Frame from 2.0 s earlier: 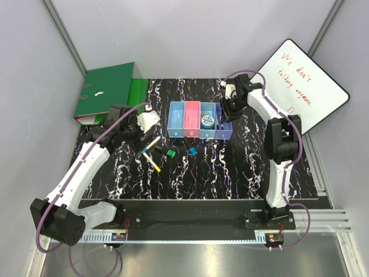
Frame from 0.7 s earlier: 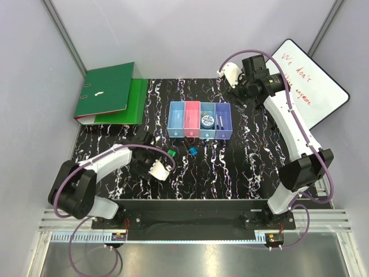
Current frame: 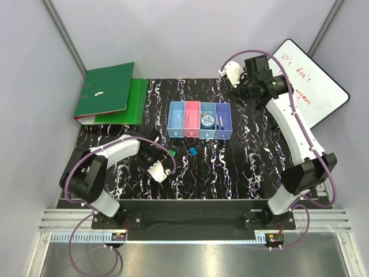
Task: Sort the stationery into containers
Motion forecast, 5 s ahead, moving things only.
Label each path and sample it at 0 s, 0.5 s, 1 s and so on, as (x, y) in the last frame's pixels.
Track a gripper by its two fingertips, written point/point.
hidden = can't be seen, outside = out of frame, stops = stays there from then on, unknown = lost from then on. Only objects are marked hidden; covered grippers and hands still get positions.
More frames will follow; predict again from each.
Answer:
white marker with yellow cap: hidden hidden hidden hidden (171, 123) (173, 119) (177, 116) (177, 118) (175, 119) stops
robot's left gripper: (156, 159)/(148, 166) (150, 165)/(148, 166) (153, 165)/(152, 166) (155, 150)/(154, 151) (170, 122)/(171, 124) (174, 115)/(175, 115) (177, 119)/(178, 119) (177, 116)/(181, 116) (176, 105)/(180, 106) (149, 132)/(151, 134) (141, 142)/(144, 144)
robot's right gripper: (239, 104)/(250, 89) (239, 104)/(251, 89) (240, 103)/(252, 88) (243, 102)/(256, 87) (245, 104)/(257, 89) (246, 110)/(259, 95) stops

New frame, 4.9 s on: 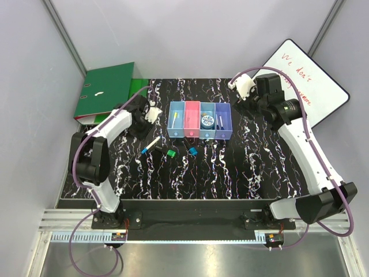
white marker with blue cap: (151, 145) (151, 145) (152, 145) (152, 145) hidden hidden hidden (185, 122) (192, 124) (196, 127) (197, 129)
robot's left gripper: (141, 140)/(144, 141) (141, 151)/(143, 153) (142, 152)/(144, 154) (144, 153)/(144, 153) (143, 131)/(143, 131) (146, 117)/(146, 117) (164, 112)/(164, 112) (172, 112)/(172, 112) (183, 110)/(183, 110) (186, 118)/(185, 118) (188, 119)/(188, 119)
robot's right gripper: (246, 112)/(260, 97) (246, 109)/(261, 94) (247, 108)/(261, 93) (246, 108)/(261, 93) (244, 116)/(255, 98) (224, 123)/(232, 104) (202, 119)/(210, 107) (200, 134)/(205, 126) (200, 135)/(205, 128) (199, 134)/(202, 130) (197, 139)/(200, 136)

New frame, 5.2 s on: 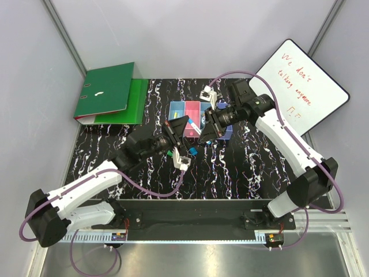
white marker with blue cap: (197, 129) (199, 125) (204, 119) (208, 114) (211, 112) stops
robot's left gripper: (188, 118)/(188, 119) (187, 111)/(185, 118) (177, 103)/(181, 114) (189, 103)/(195, 113) (207, 106)/(211, 113) (206, 106)/(208, 112) (205, 100)/(207, 106) (208, 104)/(210, 110) (214, 104)/(214, 107) (213, 107)/(214, 111) (214, 109)/(214, 110)
robot's right gripper: (199, 141)/(199, 140) (201, 139)/(201, 139) (211, 130)/(211, 130) (216, 118)/(216, 118) (217, 120)/(217, 119) (219, 117)/(219, 117) (221, 120)/(221, 119) stops

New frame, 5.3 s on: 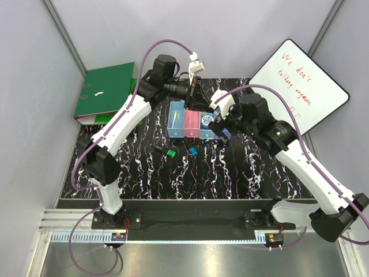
white marker with blue cap: (213, 111) (187, 104) (174, 116) (174, 117) (175, 118) (176, 120) (176, 120) (176, 120) (176, 120) hidden hidden
robot's left gripper: (213, 108)/(213, 109) (186, 101)/(187, 102) (172, 117)/(173, 118) (172, 120)/(172, 121) (174, 121)/(175, 123) (175, 116)/(177, 120) (173, 109)/(175, 113) (166, 148)/(165, 152) (168, 149)/(168, 153) (170, 150)/(169, 153) (169, 154)/(169, 157)
robot's right gripper: (214, 129)/(228, 110) (220, 126)/(234, 108) (223, 127)/(237, 108) (223, 127)/(237, 108) (222, 127)/(237, 108) (221, 128)/(236, 109) (216, 137)/(228, 118) (215, 141)/(226, 122) (216, 140)/(227, 121) stops

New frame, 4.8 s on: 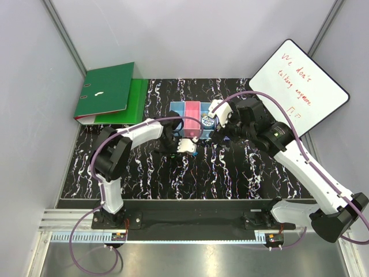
black highlighter with green cap: (164, 152) (163, 154) (173, 127) (198, 112) (194, 103) (194, 110) (194, 118) hidden (194, 121) stops
robot's left gripper: (170, 151)/(169, 157) (169, 154)/(169, 156) (179, 125)/(180, 129) (201, 105)/(204, 108) (194, 98)/(197, 99) (191, 111)/(194, 111) (189, 109)/(197, 111) (195, 102)/(198, 114) (191, 142)/(182, 152) (193, 147)/(182, 154) (191, 149)/(185, 152)
robot's right gripper: (216, 139)/(227, 120) (217, 138)/(229, 119) (230, 119)/(247, 102) (236, 116)/(256, 100) (238, 119)/(257, 102) (237, 121)/(255, 104) (237, 121)/(255, 104) (239, 121)/(256, 103) (240, 121)/(257, 102) (241, 120)/(259, 102) (243, 120)/(261, 102)

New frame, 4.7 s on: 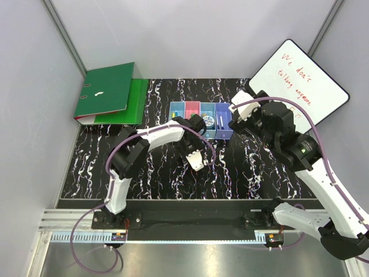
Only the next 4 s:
black highlighter with blue cap: hidden hidden hidden (197, 135) (197, 111) (195, 112) (190, 119) (189, 121) (189, 121)
robot's left gripper: (194, 146)/(184, 152) (189, 151)/(185, 153) (196, 149)/(193, 153) (200, 133)/(200, 138) (199, 106)/(201, 108) (195, 110)/(198, 112) (191, 112)/(196, 114) (188, 109)/(200, 115) (155, 81)/(174, 95)
robot's right gripper: (242, 120)/(260, 102) (242, 119)/(260, 101) (242, 119)/(261, 101) (255, 107)/(278, 92) (259, 107)/(282, 93) (257, 107)/(280, 93) (257, 107)/(280, 93) (254, 109)/(277, 95) (243, 119)/(265, 105)

